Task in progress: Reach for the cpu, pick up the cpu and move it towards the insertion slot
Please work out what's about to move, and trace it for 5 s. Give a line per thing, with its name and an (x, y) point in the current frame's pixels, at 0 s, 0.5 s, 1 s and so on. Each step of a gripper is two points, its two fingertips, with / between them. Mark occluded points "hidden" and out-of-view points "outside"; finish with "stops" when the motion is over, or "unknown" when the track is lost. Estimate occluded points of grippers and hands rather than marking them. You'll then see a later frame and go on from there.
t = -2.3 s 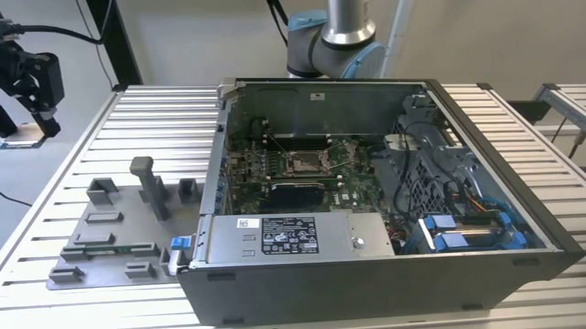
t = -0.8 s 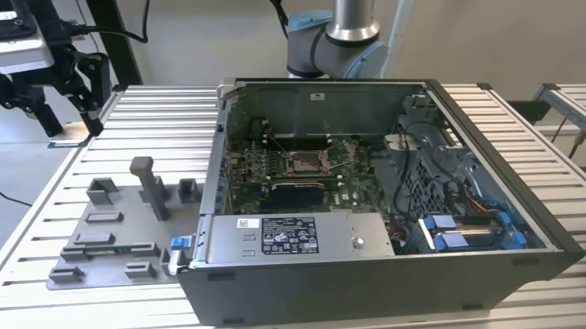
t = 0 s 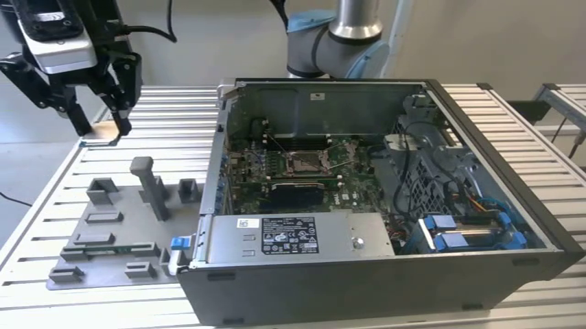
square CPU chip: (101, 134) (113, 134) (125, 134) (137, 133) (148, 133) (159, 133) (171, 132) (185, 132) (197, 131) (210, 131) (223, 130)
gripper: (108, 132)/(108, 132) (122, 133)/(122, 133) (133, 133)/(133, 133) (145, 133)/(145, 133) (155, 133)/(155, 133) (165, 133)/(165, 133) (178, 133)/(178, 133) (191, 133)/(191, 133) (203, 133)/(203, 133) (215, 133)/(215, 133) (228, 133)/(228, 133)

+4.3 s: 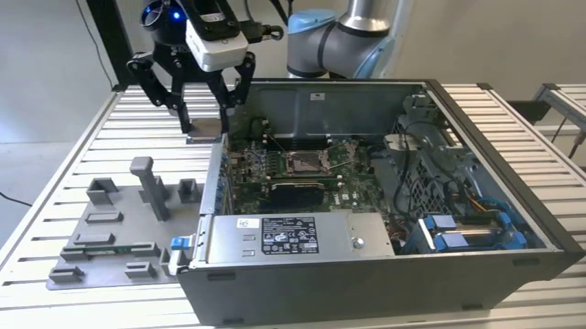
square CPU chip: (204, 131) (218, 130) (232, 130) (246, 129) (260, 129) (275, 128) (287, 126) (300, 124) (312, 122) (315, 119) (318, 116)
gripper: (210, 133)/(210, 133) (223, 133)/(223, 133) (236, 133)/(236, 133) (249, 133)/(249, 133) (263, 133)/(263, 133) (276, 133)/(276, 133) (290, 132)/(290, 132) (304, 131)/(304, 131) (312, 128)/(312, 128) (316, 124)/(316, 124) (318, 121)/(318, 121)

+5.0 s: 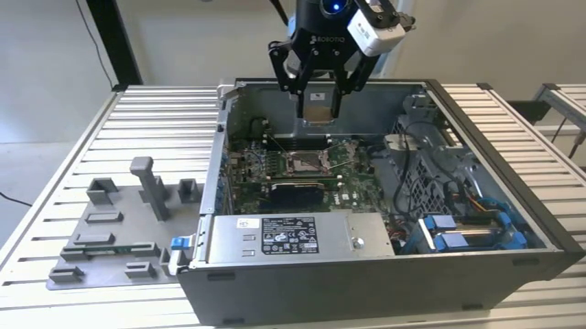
square CPU chip: (318, 116) (318, 113) (318, 109) (318, 105) (318, 102) (316, 98) (316, 94) (316, 90) (316, 87) (315, 84) (315, 80)
gripper: (318, 121)/(318, 121) (319, 117)/(319, 117) (319, 114)/(319, 114) (319, 110)/(319, 110) (318, 106)/(318, 106) (317, 102)/(317, 102) (316, 98)/(316, 98) (316, 93)/(316, 93) (317, 88)/(317, 88) (316, 84)/(316, 84) (316, 82)/(316, 82)

